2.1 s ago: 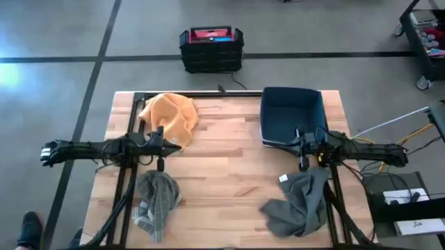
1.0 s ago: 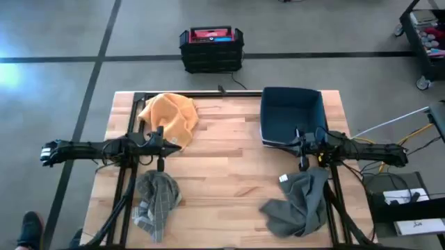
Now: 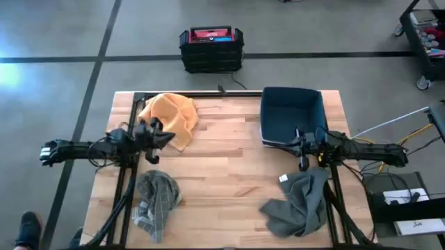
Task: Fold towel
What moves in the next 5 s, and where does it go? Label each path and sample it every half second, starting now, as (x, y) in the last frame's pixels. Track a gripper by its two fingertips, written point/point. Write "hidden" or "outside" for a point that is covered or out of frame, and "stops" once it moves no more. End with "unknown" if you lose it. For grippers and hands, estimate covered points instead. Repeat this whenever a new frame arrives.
grey checked towel: (156, 203) (156, 203) (162, 202) (170, 200) (177, 198) (207, 194) (211, 193) stops
left gripper: (175, 135)/(175, 133) (170, 153)/(172, 150) (175, 164)/(177, 161) (183, 174)/(185, 171) (190, 183)/(192, 181) (216, 182)/(218, 180) (220, 181)/(221, 178) (220, 178)/(222, 176) (216, 179)/(217, 176) (211, 180)/(213, 177) (203, 184)/(205, 180)
right gripper: (276, 145)/(276, 147) (276, 145)/(276, 147) (276, 145)/(276, 147) (276, 145)/(276, 147) (276, 145)/(276, 147) (276, 144)/(276, 147) (282, 153)/(283, 156) (264, 167)/(265, 169) (250, 173)/(251, 177) (236, 179)/(238, 184) (234, 183)/(236, 188)

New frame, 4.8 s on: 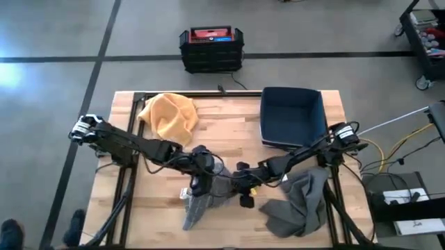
grey checked towel: (209, 191) (216, 193) (218, 192) (212, 187) (206, 182) (209, 184) (211, 185) (211, 185) (212, 185) (217, 199) (222, 187)
left gripper: (209, 181)/(210, 177) (195, 190)/(197, 183) (207, 203)/(209, 199) (193, 207)/(195, 204) (179, 211)/(180, 209) (187, 203)/(188, 201) (188, 203)/(190, 201) (190, 207)/(191, 205) (190, 202)/(191, 200) (182, 214)/(183, 212) (194, 169)/(194, 167)
right gripper: (228, 183)/(229, 189) (244, 184)/(245, 187) (244, 183)/(245, 186) (249, 178)/(250, 183) (254, 174)/(256, 180) (245, 187)/(247, 194) (228, 200)/(231, 206) (230, 197)/(231, 200) (247, 185)/(248, 188) (261, 202)/(263, 205) (249, 167)/(250, 169)

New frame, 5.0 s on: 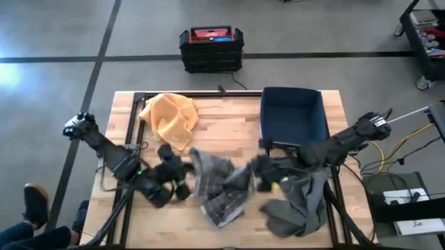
grey checked towel: (222, 187) (224, 175) (225, 169) (227, 167) (226, 167) (226, 167) (221, 173) (217, 178) (220, 180) (219, 185) (218, 187)
left gripper: (194, 169)/(194, 167) (199, 141)/(199, 139) (199, 155)/(201, 151) (199, 191)/(202, 184) (205, 198)/(208, 191) (209, 204)/(212, 200) (205, 212)/(207, 209) (197, 219)/(199, 216) (189, 224)/(191, 221) (179, 229)/(182, 226) (186, 219)/(190, 215)
right gripper: (249, 167)/(250, 169) (241, 146)/(242, 148) (241, 148)/(242, 152) (242, 166)/(244, 173) (236, 180)/(238, 186) (234, 185)/(236, 190) (238, 192)/(240, 196) (233, 200)/(235, 204) (237, 210)/(238, 213) (246, 207)/(247, 210) (234, 182)/(236, 187)

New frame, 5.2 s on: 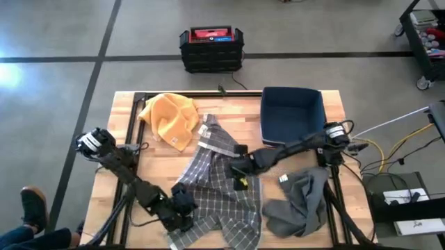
grey checked towel: (218, 187) (218, 185) (218, 181) (216, 180) (214, 180) (215, 178) (220, 176) (222, 175) (223, 175) stops
left gripper: (194, 211)/(197, 206) (194, 212)/(196, 209) (193, 216)/(195, 213) (198, 187)/(201, 181) (210, 135)/(211, 129) (196, 132)/(197, 129) (189, 128)/(190, 125) (191, 135)/(192, 130) (193, 141)/(193, 135) (195, 158)/(195, 153) (200, 185)/(201, 182)
right gripper: (225, 168)/(227, 174) (223, 138)/(225, 141) (233, 128)/(234, 131) (237, 166)/(239, 172) (240, 181)/(242, 183) (243, 181)/(244, 184) (246, 181)/(248, 184) (241, 179)/(243, 182) (236, 176)/(237, 180) (228, 156)/(230, 161) (222, 127)/(225, 133)

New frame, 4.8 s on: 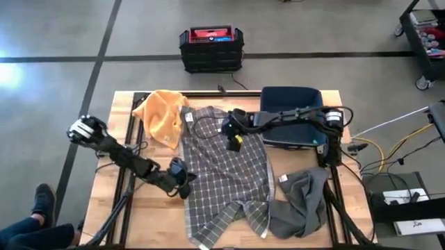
left gripper: (195, 178)/(197, 175) (206, 194)/(207, 192) (200, 203)/(202, 201) (199, 204)/(200, 202) (198, 204)/(200, 202) (199, 204)/(200, 202) (198, 205)/(200, 202) (198, 205)/(200, 203) (197, 201)/(199, 198) (196, 190)/(197, 187) (194, 179)/(196, 175)
right gripper: (222, 128)/(225, 134) (222, 126)/(225, 131) (223, 128)/(225, 132) (226, 117)/(228, 121) (222, 121)/(225, 125) (225, 119)/(228, 123) (225, 119)/(227, 122) (226, 112)/(228, 115) (230, 110)/(232, 112) (234, 129)/(236, 133) (238, 149)/(240, 153)

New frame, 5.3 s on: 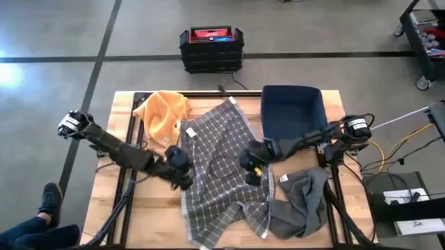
left gripper: (193, 173)/(195, 168) (188, 144)/(188, 140) (191, 142)/(192, 139) (193, 150)/(194, 147) (192, 148)/(193, 145) (185, 170)/(187, 164) (187, 181)/(189, 178) (192, 187)/(194, 183) (197, 201)/(199, 195) (197, 238)/(201, 232) (200, 247)/(204, 242)
right gripper: (241, 160)/(243, 165) (242, 177)/(244, 180) (238, 172)/(239, 175) (237, 160)/(238, 163) (237, 164)/(238, 167) (225, 146)/(227, 150) (223, 140)/(225, 145) (234, 164)/(236, 170) (245, 192)/(248, 199) (253, 230)/(255, 237) (250, 238)/(254, 245)

